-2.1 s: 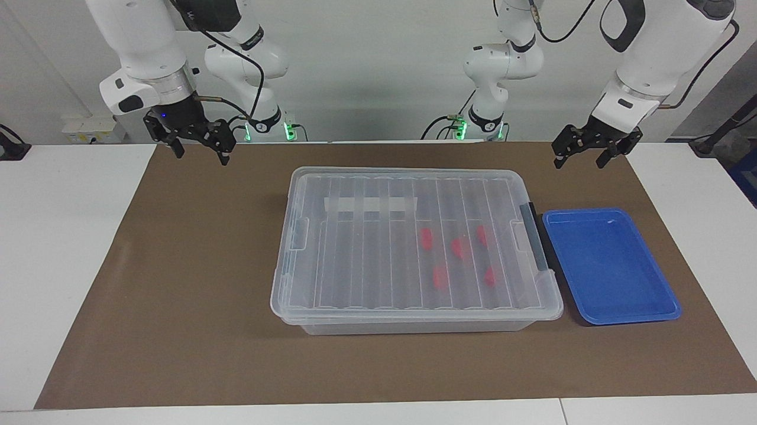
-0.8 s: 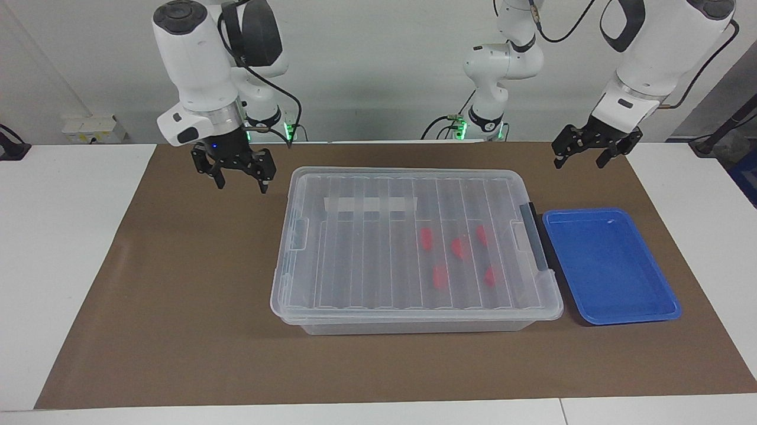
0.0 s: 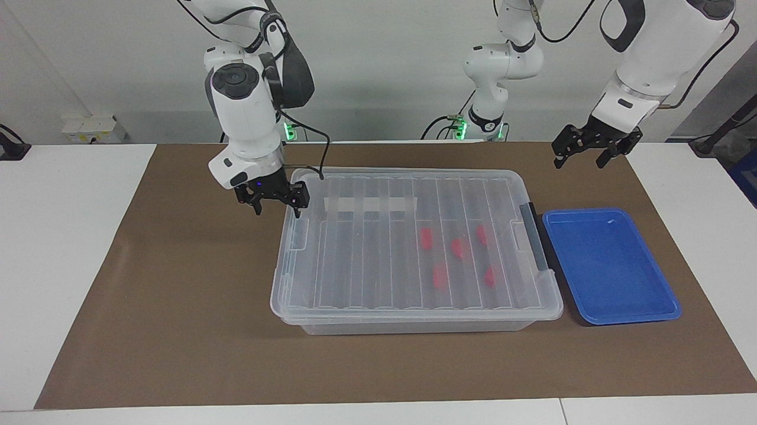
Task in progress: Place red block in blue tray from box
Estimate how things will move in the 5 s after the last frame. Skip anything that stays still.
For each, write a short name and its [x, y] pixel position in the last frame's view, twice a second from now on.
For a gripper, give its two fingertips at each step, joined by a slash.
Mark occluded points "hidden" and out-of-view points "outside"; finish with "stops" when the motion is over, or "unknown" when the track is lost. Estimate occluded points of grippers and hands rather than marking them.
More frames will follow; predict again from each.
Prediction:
clear plastic box lid: [412, 238] [412, 238] [398, 238] [368, 238] [337, 238] [316, 238] [310, 237] stops
robot's left gripper: [561, 165]/[599, 164] [561, 165]/[599, 164] [561, 165]/[599, 164] [561, 165]/[599, 164] [561, 165]/[599, 164] [561, 165]/[599, 164] [561, 165]/[599, 164] [568, 183]/[598, 171] [512, 211]/[540, 195] [487, 238]/[513, 223] [475, 250]/[500, 234]
robot's right gripper: [261, 212]/[297, 215] [263, 215]/[298, 217] [245, 220]/[281, 220] [211, 228]/[249, 222] [181, 232]/[220, 219] [162, 232]/[199, 216] [161, 232]/[199, 216] [159, 230]/[197, 214] [176, 196]/[216, 190] [196, 181]/[238, 182] [187, 158]/[230, 162]

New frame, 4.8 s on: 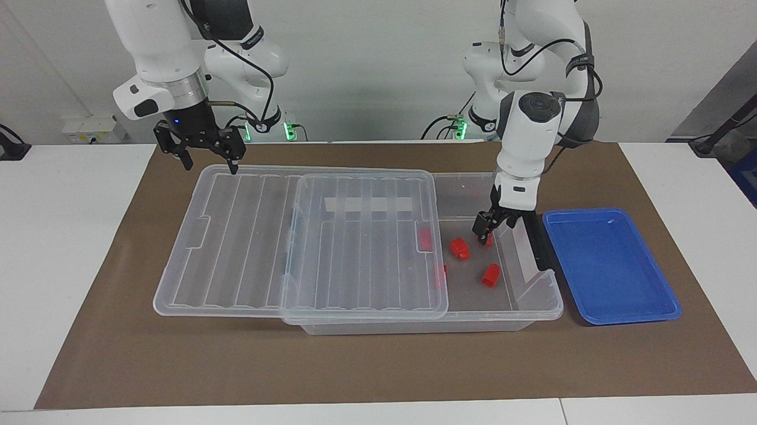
clear plastic box lid: [307, 237] [307, 237] [307, 237] [307, 237] [307, 237] [307, 237] [307, 237] [307, 237] [307, 237] [308, 237] [324, 237]
red block: [459, 248] [459, 248] [459, 248] [460, 249] [462, 250] [464, 250] [477, 242] [511, 221] [566, 197] [622, 186] [631, 222]
robot's left gripper: [484, 243]/[509, 228] [465, 259]/[489, 244] [463, 262]/[486, 247] [456, 262]/[479, 246] [453, 263]/[475, 249] [459, 261]/[468, 255] [473, 254]/[482, 247] [510, 236]/[518, 227] [559, 212]/[570, 204] [623, 195]/[637, 191] [625, 227]/[637, 225]
robot's right gripper: [191, 167]/[233, 170] [180, 154]/[223, 160] [177, 156]/[219, 162] [178, 156]/[220, 163] [178, 156]/[220, 163] [179, 157]/[222, 163] [182, 159]/[219, 165] [171, 182]/[175, 183] [155, 210]/[155, 210] [168, 233]/[168, 233] [191, 236]/[192, 236]

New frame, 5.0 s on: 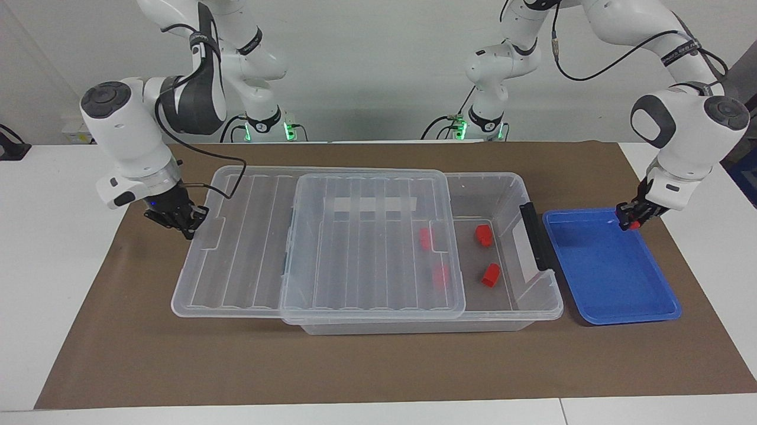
clear plastic box lid: [323, 237] [360, 237] [392, 238] [404, 238] [410, 238] stops
red block: [632, 221] [610, 242] [599, 248] [594, 250] stops
robot's left gripper: [626, 227]/[638, 224] [602, 252]/[612, 249] [595, 255]/[606, 253] [590, 259]/[600, 257] [590, 259]/[600, 257] [582, 258]/[609, 253] [609, 219]/[641, 215] [597, 156]/[634, 153] [587, 160]/[624, 158] [578, 167]/[618, 166] [573, 167]/[612, 167]
robot's right gripper: [190, 236]/[190, 236] [228, 235]/[228, 235] [261, 230]/[262, 230] [273, 228]/[273, 228] [278, 227]/[278, 227] [274, 227]/[274, 227] [229, 213]/[235, 213] [189, 180]/[226, 184] [165, 153]/[207, 158] stops

